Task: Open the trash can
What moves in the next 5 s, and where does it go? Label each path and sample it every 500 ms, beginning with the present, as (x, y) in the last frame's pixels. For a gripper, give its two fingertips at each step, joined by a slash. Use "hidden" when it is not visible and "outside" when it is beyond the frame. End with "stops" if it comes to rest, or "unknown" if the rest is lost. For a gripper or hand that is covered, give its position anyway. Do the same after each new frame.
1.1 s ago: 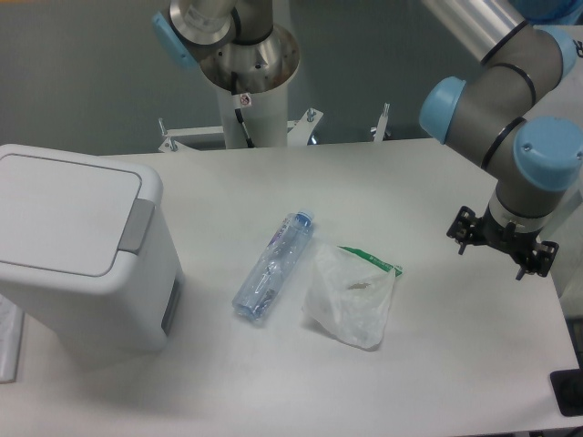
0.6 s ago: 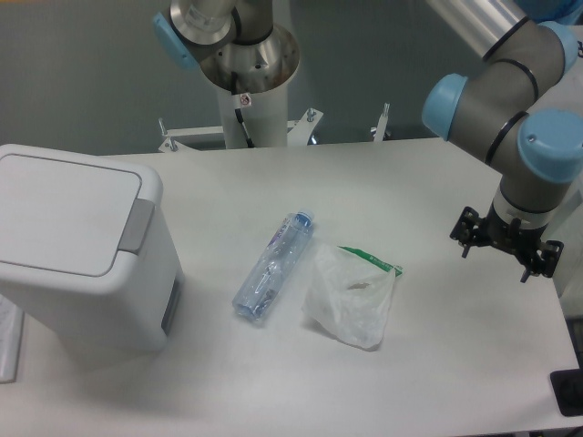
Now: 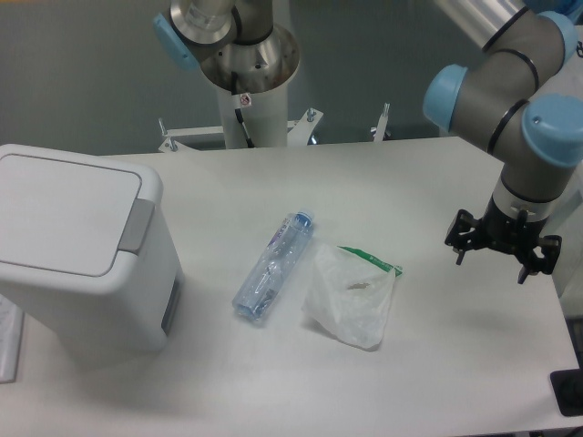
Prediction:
gripper: (521, 275)/(463, 259) (501, 275)/(443, 257) (470, 276)/(410, 262) (394, 287)/(334, 269) (286, 259)/(219, 232) (205, 235)/(142, 202) (194, 253)/(134, 220) (193, 255)/(133, 223) (205, 258)/(144, 229) stops

